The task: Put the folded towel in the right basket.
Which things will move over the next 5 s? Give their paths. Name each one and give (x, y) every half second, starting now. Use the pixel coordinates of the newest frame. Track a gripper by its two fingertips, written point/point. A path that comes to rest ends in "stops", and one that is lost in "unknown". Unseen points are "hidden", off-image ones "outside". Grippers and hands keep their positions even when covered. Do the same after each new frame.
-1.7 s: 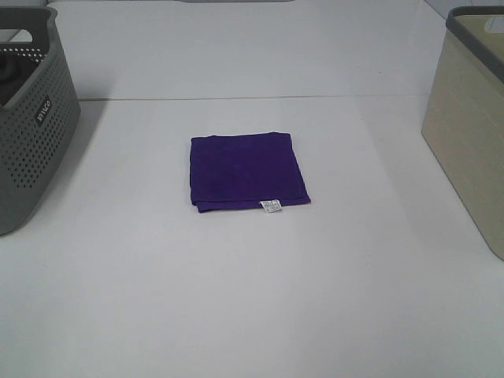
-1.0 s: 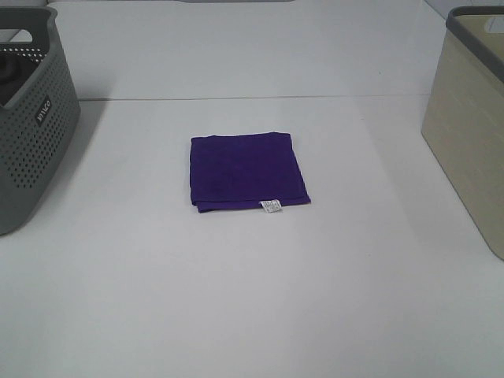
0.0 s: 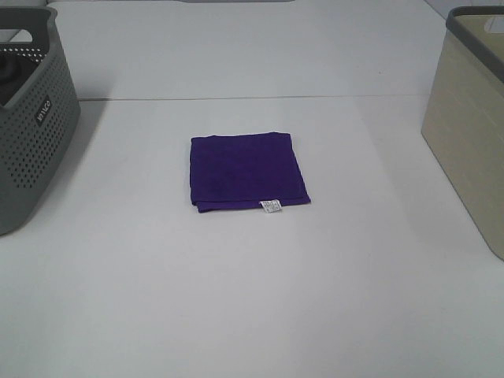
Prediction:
folded purple towel: (247, 171) (247, 171) (247, 171) (247, 171) (247, 171) (247, 171) (247, 171) (247, 171) (233, 172) (199, 176) (182, 169)
black robot gripper: outside outside outside outside outside outside (327, 59)/(388, 77) (275, 133)/(326, 143) (264, 163)/(303, 170) (227, 170)/(247, 172) (202, 160)/(208, 160)

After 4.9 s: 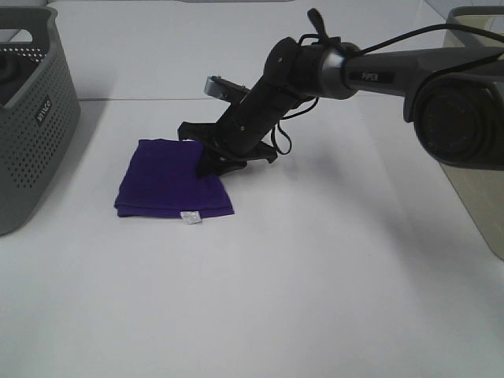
folded purple towel: (173, 179) (207, 141) (227, 119) hidden hidden hidden hidden hidden hidden hidden hidden
black robot gripper: (199, 175)/(206, 174) (208, 119)/(214, 120) (213, 86)/(218, 88) outside outside outside outside outside outside outside outside

